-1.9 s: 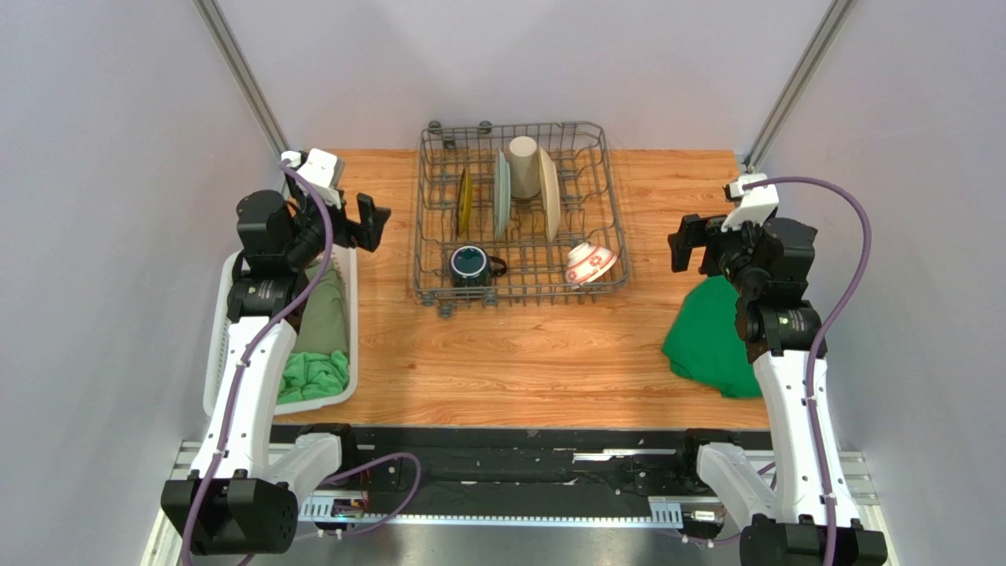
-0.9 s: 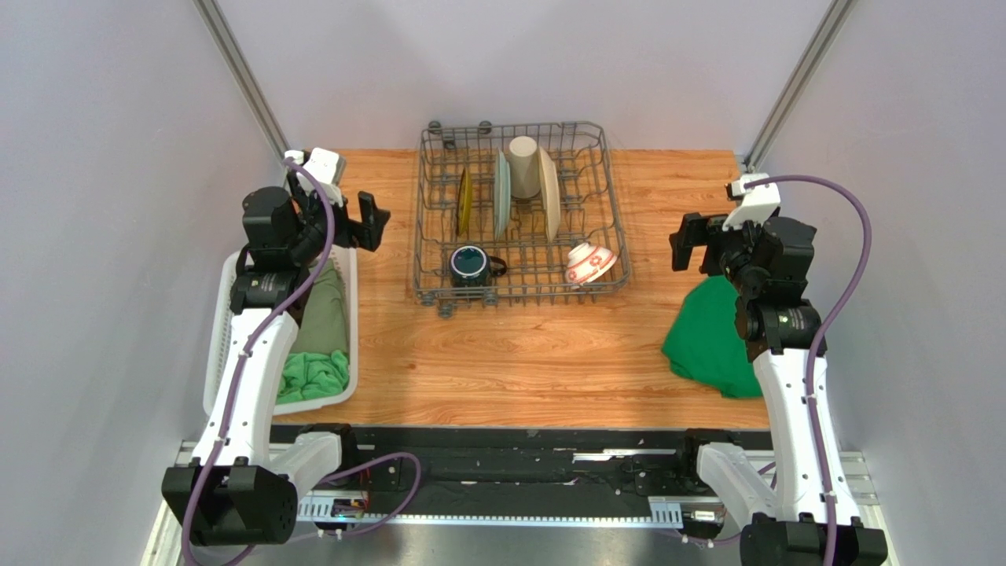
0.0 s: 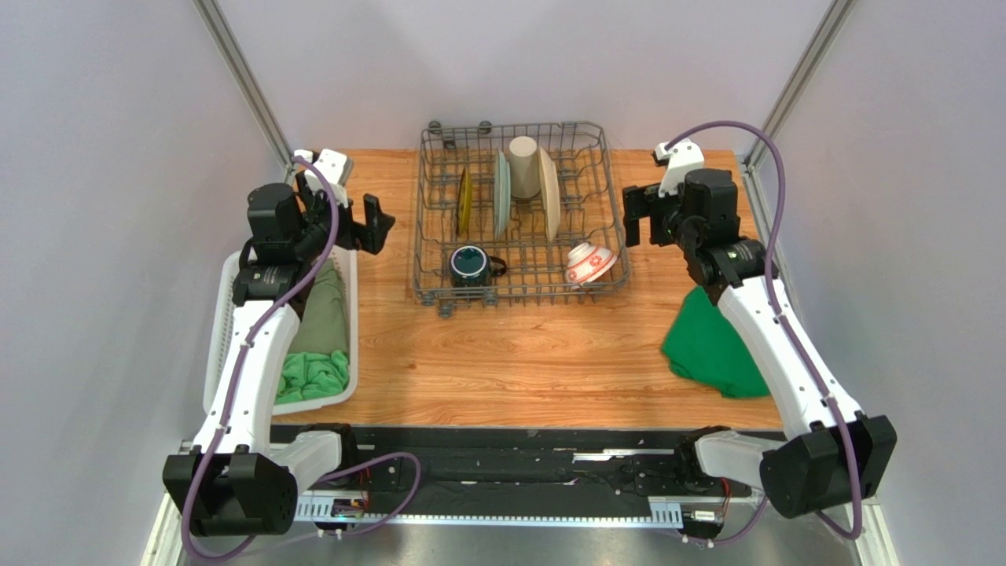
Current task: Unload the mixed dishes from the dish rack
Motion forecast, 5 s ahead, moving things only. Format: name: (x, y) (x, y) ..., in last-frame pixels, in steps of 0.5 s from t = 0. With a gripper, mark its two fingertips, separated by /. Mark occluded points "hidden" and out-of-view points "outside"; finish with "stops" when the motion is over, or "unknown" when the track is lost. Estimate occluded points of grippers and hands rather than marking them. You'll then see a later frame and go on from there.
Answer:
robot's right gripper: (626, 221)/(675, 210) (596, 195)/(642, 183) (552, 191)/(595, 177) (537, 188)/(578, 176) (535, 194)/(571, 185) (540, 188)/(562, 184) (543, 193)/(554, 191) (555, 192)/(562, 190) (555, 191)/(563, 190) (556, 190)/(563, 188) (558, 181)/(566, 179)

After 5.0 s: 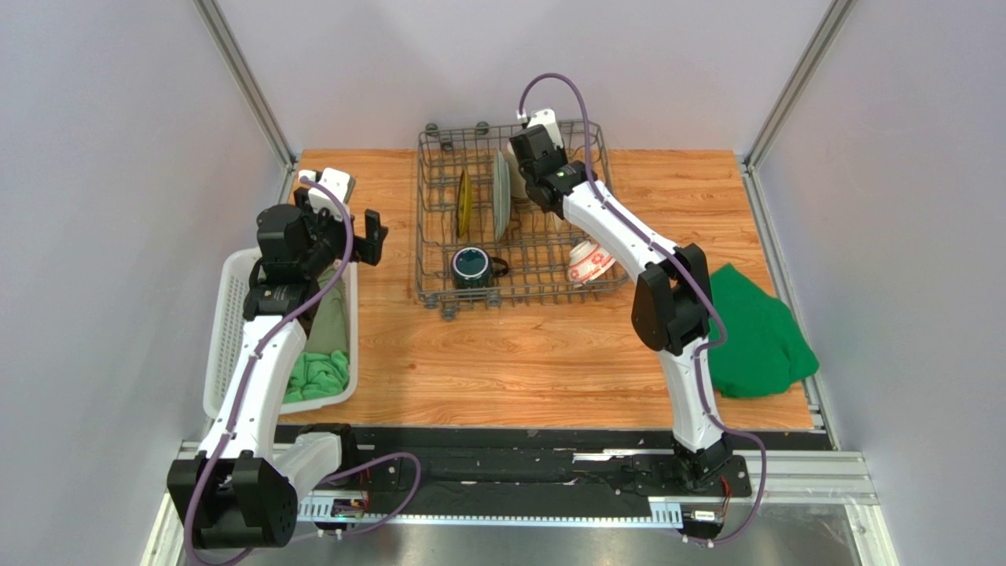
cream plate with bird pattern: (549, 184) (552, 170) (564, 154) (551, 235) (565, 298) (576, 329) (580, 343) (581, 356) stops
robot's left gripper: (344, 214)/(387, 228) (345, 214)/(388, 229) (368, 217)/(405, 241) (392, 216)/(423, 251) (390, 232)/(422, 265) (388, 239)/(420, 271) (385, 244)/(418, 276) (383, 247)/(416, 279) stops
robot's right gripper: (558, 181)/(566, 179) (563, 171)/(571, 169) (579, 155)/(588, 153) (566, 227)/(573, 223) (582, 290)/(588, 286) (593, 323)/(599, 321) (591, 337)/(595, 336) (592, 349)/(597, 347) stops

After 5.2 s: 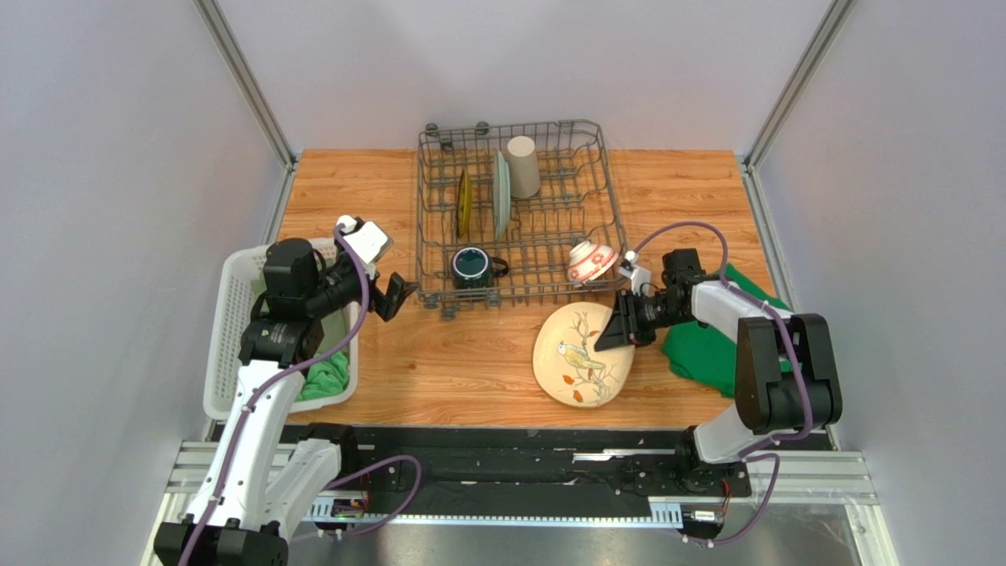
robot's left gripper: (385, 251)/(417, 284) (385, 250)/(417, 283) (386, 251)/(418, 284) (384, 250)/(417, 283) (385, 252)/(417, 285) (385, 252)/(417, 286) (393, 255)/(423, 288) (406, 261)/(432, 297) (408, 262)/(432, 298) (410, 255)/(434, 290) (407, 253)/(432, 288)
robot's right gripper: (595, 347)/(600, 348) (596, 348)/(611, 350) (599, 340)/(619, 341) (600, 342)/(622, 341) (603, 345)/(627, 343) (606, 338)/(632, 335) (611, 292)/(638, 285) (612, 246)/(642, 236) stops

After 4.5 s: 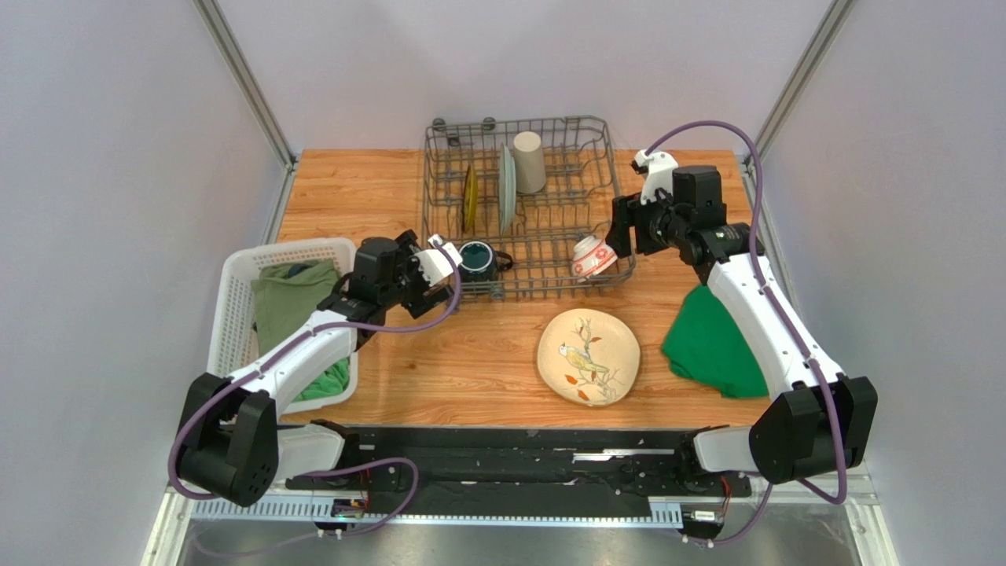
robot's left gripper: (410, 255)/(434, 290) (407, 253)/(432, 288) (394, 239)/(424, 272) (380, 218)/(418, 247) (371, 212)/(413, 237) stops
robot's right gripper: (607, 241)/(636, 231) (606, 244)/(635, 234) (580, 227)/(610, 213) (542, 205)/(569, 194) (503, 193)/(530, 183) (498, 193)/(525, 184) (497, 193)/(523, 185) (504, 192)/(517, 188) (505, 187)/(513, 185) stops

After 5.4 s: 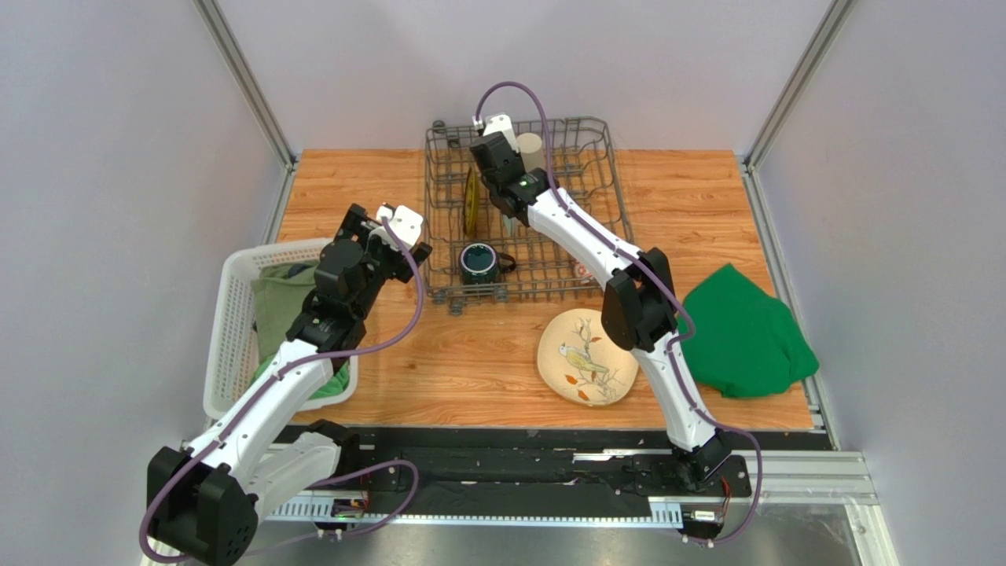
pale green plate with flower: (508, 186) (503, 182) (502, 174) (522, 164) (574, 202) (606, 263) (614, 309) (617, 335) stops
robot's left gripper: (368, 214)/(411, 238) (368, 215)/(411, 239) (368, 216)/(411, 240) (365, 214)/(409, 238) (383, 225)/(423, 255) (391, 239)/(427, 271) (391, 240)/(426, 272) stops
robot's right gripper: (510, 183)/(516, 181) (510, 184)/(517, 183) (508, 174)/(514, 173) (520, 149)/(528, 148) (596, 186)/(603, 185) (624, 258)/(630, 256) (628, 298)/(633, 295) (628, 323)/(632, 321) stops

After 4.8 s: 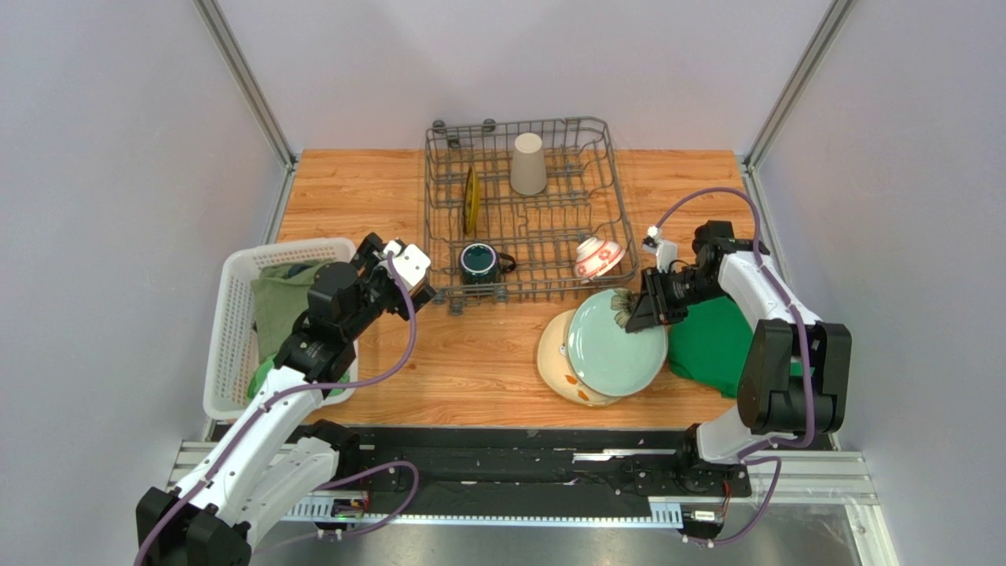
pale green plate with flower: (616, 343) (619, 340) (619, 340) (611, 347) (611, 348) (603, 350) (588, 352) stops
robot's left gripper: (392, 246)/(426, 279) (391, 246)/(425, 278) (391, 246)/(425, 278) (391, 245)/(425, 278) (390, 248)/(424, 281) (391, 248)/(424, 282) (391, 249)/(425, 282) (394, 249)/(427, 282) (406, 211)/(442, 240) (436, 182)/(472, 202) (453, 190)/(487, 203)
robot's right gripper: (627, 328)/(631, 328) (629, 327)/(633, 326) (629, 327)/(634, 327) (629, 328)/(640, 328) (631, 330)/(642, 330) (635, 331)/(647, 331) (628, 334)/(641, 333) (631, 321)/(651, 318) (620, 301)/(657, 291) (629, 287)/(673, 274) (631, 289)/(675, 275)

